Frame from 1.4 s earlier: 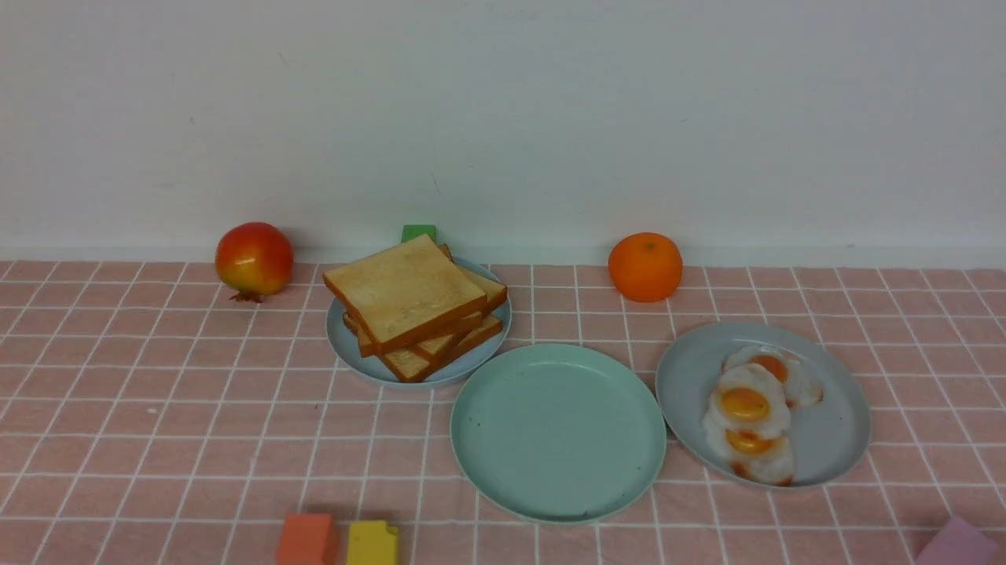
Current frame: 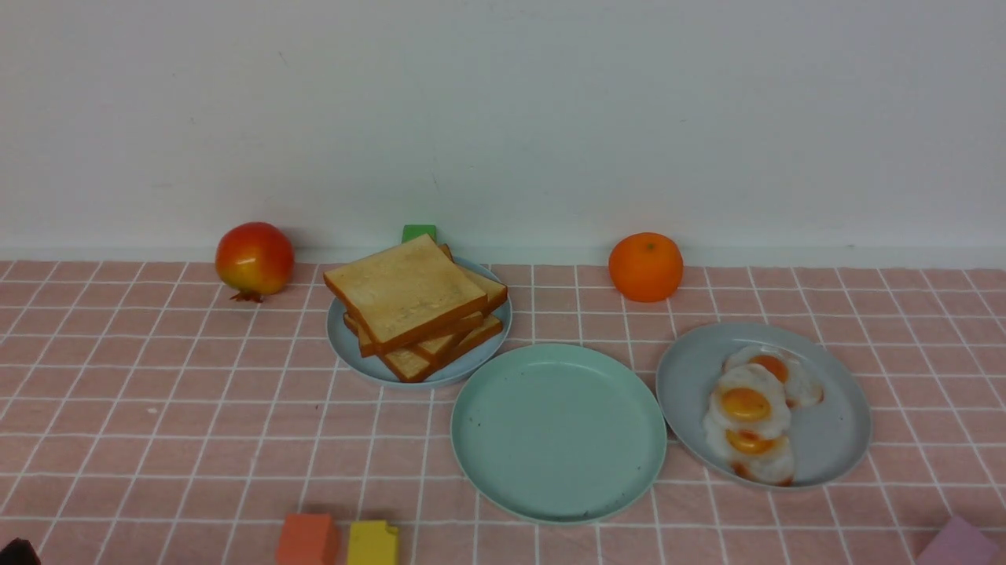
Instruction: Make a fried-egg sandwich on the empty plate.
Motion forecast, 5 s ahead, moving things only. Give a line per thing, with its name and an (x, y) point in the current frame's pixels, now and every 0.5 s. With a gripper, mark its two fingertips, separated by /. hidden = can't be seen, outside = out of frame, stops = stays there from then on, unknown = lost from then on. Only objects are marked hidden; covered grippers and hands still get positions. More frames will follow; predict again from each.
slice of toast: (404, 290) (404, 290) (404, 290) (404, 290) (404, 290) (404, 290) (407, 289) (408, 289) (409, 291) (468, 259) (553, 421)
robot's left gripper: outside outside outside (64, 183)/(95, 163) (229, 306)/(257, 291) (288, 261)/(314, 245) (316, 295)/(349, 270) (325, 289)/(354, 267) (344, 276)/(349, 273) (372, 177)/(376, 175) (513, 350)/(518, 350)
robot's right gripper: outside outside outside outside (992, 487)/outside (880, 468)/(910, 472) (863, 444)/(890, 451) (859, 428)/(886, 437) (859, 428)/(886, 437) (866, 447)/(894, 454) (875, 447)/(904, 452)

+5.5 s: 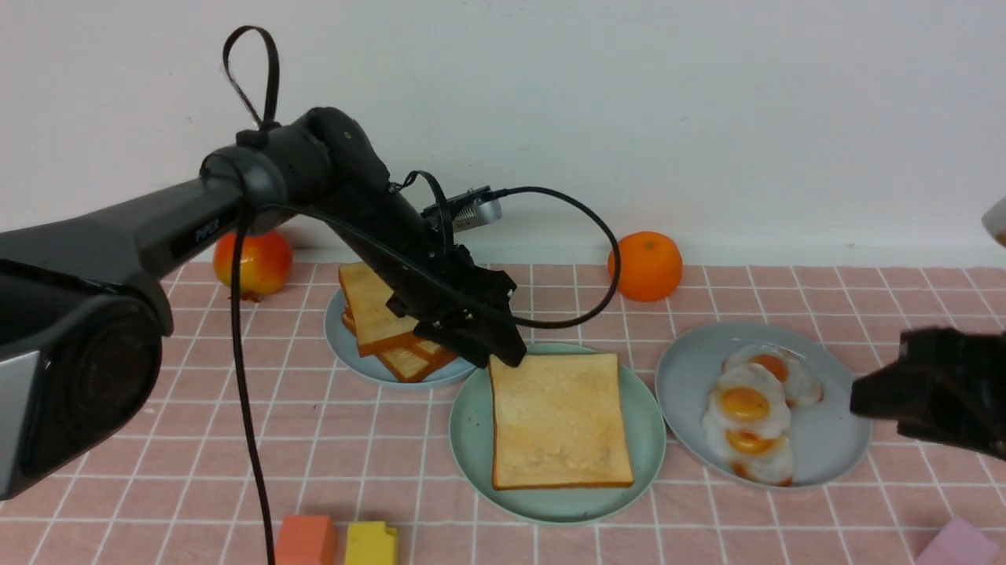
slice of toast: (409, 300) (409, 300) (409, 300) (409, 300) (409, 300) (409, 300) (409, 300) (409, 300) (410, 300) (411, 299) (450, 309)
fried egg: (748, 402) (747, 401) (744, 401) (735, 393) (708, 368) (599, 380) (554, 403) (560, 416) stops
robot's left gripper: (494, 362)/(524, 360) (403, 238)/(448, 237) (348, 237)/(402, 237) (349, 287)/(401, 288) (345, 276)/(398, 277) (297, 335)/(355, 340) (300, 339)/(358, 344) (339, 298)/(396, 285) (323, 337)/(365, 306) (365, 341)/(397, 308) (374, 330)/(383, 322)
robot's right gripper: (853, 400)/(898, 417) (808, 387)/(850, 421) (774, 392)/(811, 422) (766, 401)/(774, 410) (793, 353)/(797, 358) (593, 347)/(597, 350) (570, 382)/(589, 395) (603, 349)/(663, 360) (705, 341)/(765, 343) (706, 353)/(765, 355) (702, 357)/(761, 360)

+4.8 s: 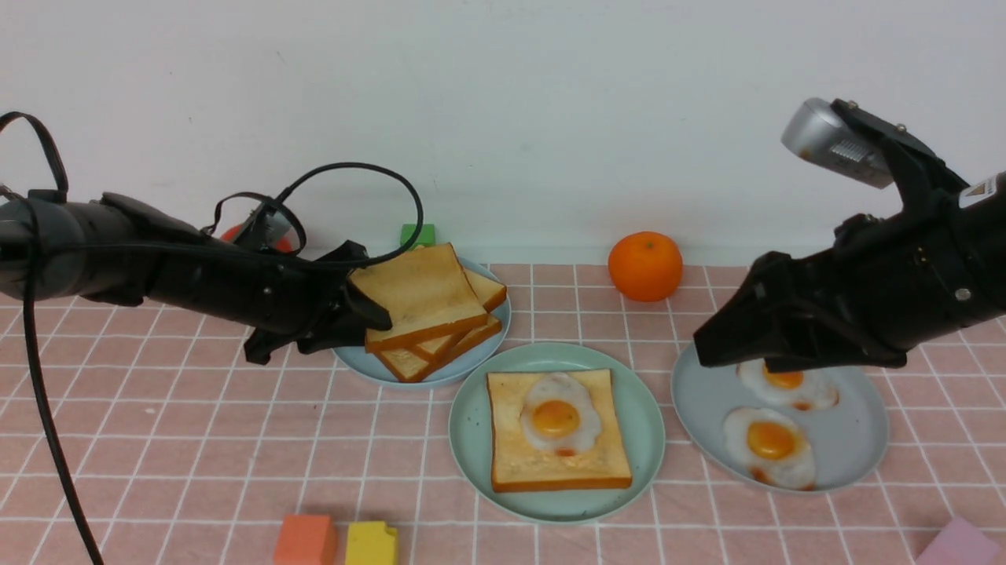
slice of toast: (418, 297) (498, 327) (571, 357) (564, 382) (570, 405) stops
robot's left gripper: (375, 338)/(390, 323) (380, 277)/(389, 270) (520, 385)/(532, 379) (516, 422)/(527, 416) (500, 461)/(539, 438) (387, 412)/(446, 391) (383, 453)/(384, 453) outside outside outside outside
robot's right gripper: (701, 351)/(760, 354) (743, 348)/(804, 347) (822, 393)/(889, 380) (826, 392)/(894, 379) (833, 371)/(883, 363) (940, 346)/(940, 346) outside outside outside stops

